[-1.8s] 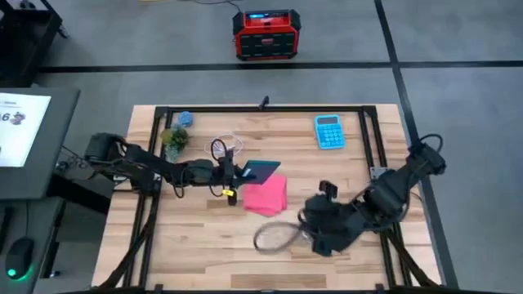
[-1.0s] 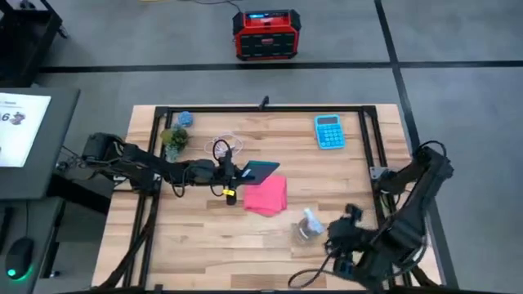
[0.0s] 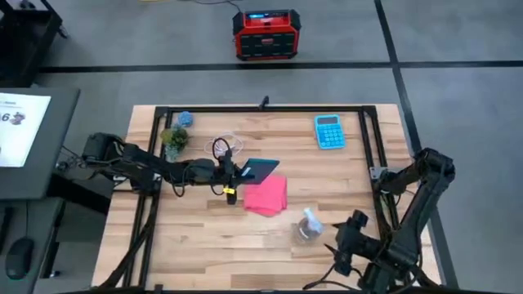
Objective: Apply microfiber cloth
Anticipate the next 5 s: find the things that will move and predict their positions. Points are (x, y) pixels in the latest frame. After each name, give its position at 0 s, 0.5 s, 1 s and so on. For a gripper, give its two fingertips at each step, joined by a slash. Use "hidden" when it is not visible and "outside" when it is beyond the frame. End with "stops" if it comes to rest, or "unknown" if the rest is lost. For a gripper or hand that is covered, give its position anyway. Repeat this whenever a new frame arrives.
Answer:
clear spray bottle: (309, 226) (309, 226) (306, 226) (303, 225) (298, 221) (295, 220) (295, 222) (301, 224) (311, 226) (305, 241) (302, 242)
right gripper: (332, 225)/(324, 244) (335, 215)/(328, 234) (329, 211)/(323, 229) (318, 217)/(313, 238) (308, 212)/(300, 233) (300, 209)/(294, 228) (292, 212)/(292, 228) (296, 215)/(295, 229) (307, 217)/(302, 229) (300, 228)/(296, 246) (301, 225)/(295, 247)

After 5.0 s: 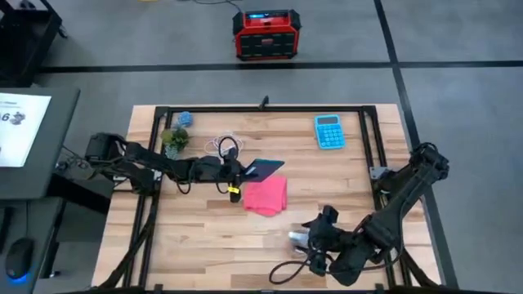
dark teal tablet: (262, 170) (262, 170) (263, 172) (270, 180) (275, 185) (276, 184) (276, 179) (276, 175) (275, 175) (276, 181) (276, 185)
left gripper: (259, 176)/(257, 171) (259, 176)/(257, 171) (259, 177)/(257, 172) (267, 185)/(266, 180) (273, 189)/(272, 185) (274, 189)/(272, 184) (274, 185)/(272, 180) (274, 181)/(272, 176) (275, 180)/(272, 176) (274, 187)/(272, 182) (274, 191)/(272, 186)
right gripper: (301, 225)/(295, 247) (306, 225)/(300, 244) (305, 229)/(301, 240) (309, 228)/(305, 238) (310, 226)/(307, 236) (310, 217)/(305, 235) (337, 206)/(331, 224) (334, 224)/(329, 240) (324, 243)/(323, 258) (320, 229)/(315, 247) (312, 247)/(309, 259)

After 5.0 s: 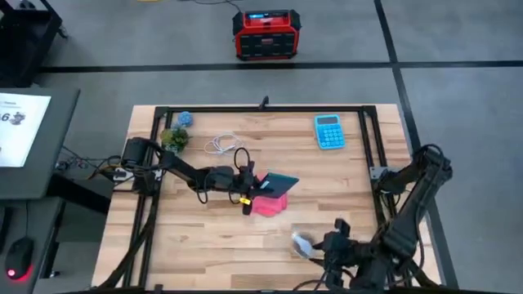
clear spray bottle: (303, 244) (305, 244) (305, 243) (305, 240) (305, 237) (305, 235) (314, 244) (321, 254) (325, 257) (328, 257) (330, 256)
right gripper: (312, 247)/(309, 259) (323, 251)/(319, 261) (324, 247)/(321, 259) (320, 238)/(316, 254) (316, 230)/(312, 249) (312, 226)/(303, 244) (319, 237)/(309, 251) (324, 246)/(314, 264) (328, 246)/(318, 263) (331, 243)/(321, 259) (328, 240)/(321, 256)

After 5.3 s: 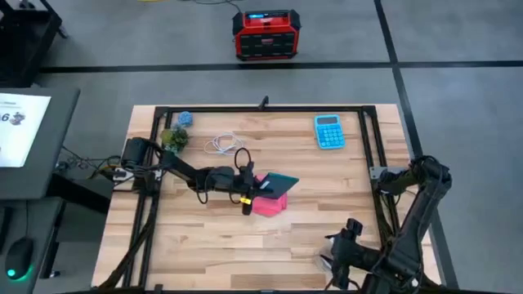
clear spray bottle: (331, 256) (330, 254) (330, 251) (327, 246) (323, 243) (321, 240) (319, 239) stops
right gripper: (324, 237)/(320, 255) (328, 237)/(320, 255) (333, 236)/(320, 252) (324, 233)/(315, 249) (320, 231)/(313, 247) stops

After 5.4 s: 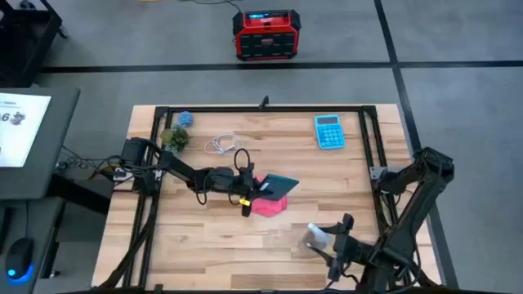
dark teal tablet: (276, 187) (275, 184) (273, 181) stops
clear spray bottle: (315, 239) (315, 234) (316, 228) (316, 223) (316, 229) (316, 230) (316, 230) (316, 230) (312, 231) (307, 232) (307, 232)
left gripper: (273, 193)/(271, 188) (272, 189)/(270, 185) (270, 186)/(268, 181) stops
right gripper: (318, 228)/(309, 246) (319, 223)/(311, 238) (320, 218)/(313, 230) (321, 213)/(315, 222) (320, 216)/(312, 232) (325, 214)/(318, 230) (336, 222)/(329, 236) (335, 225)/(330, 239) (331, 228)/(326, 243) (325, 232)/(320, 247) (326, 230)/(321, 245)

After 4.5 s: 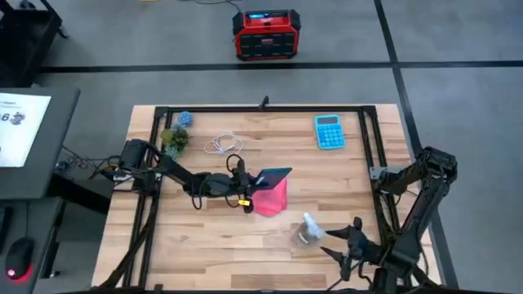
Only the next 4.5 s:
dark teal tablet: (271, 179) (271, 178) (271, 177) (272, 174) (273, 164) (273, 160) (272, 163) stops
left gripper: (269, 184)/(266, 180) (269, 183)/(267, 178) (269, 182)/(267, 177) (270, 180)/(268, 175) (273, 171)/(270, 167) (273, 168)/(270, 164) (273, 170)/(270, 166) stops
right gripper: (325, 232)/(320, 247) (326, 230)/(321, 245) (326, 227)/(321, 243) (326, 224)/(322, 239) (328, 216)/(326, 232) (327, 213)/(327, 230) (326, 211)/(328, 226) (324, 211)/(327, 225) (317, 213)/(322, 230) (312, 205)/(318, 226)

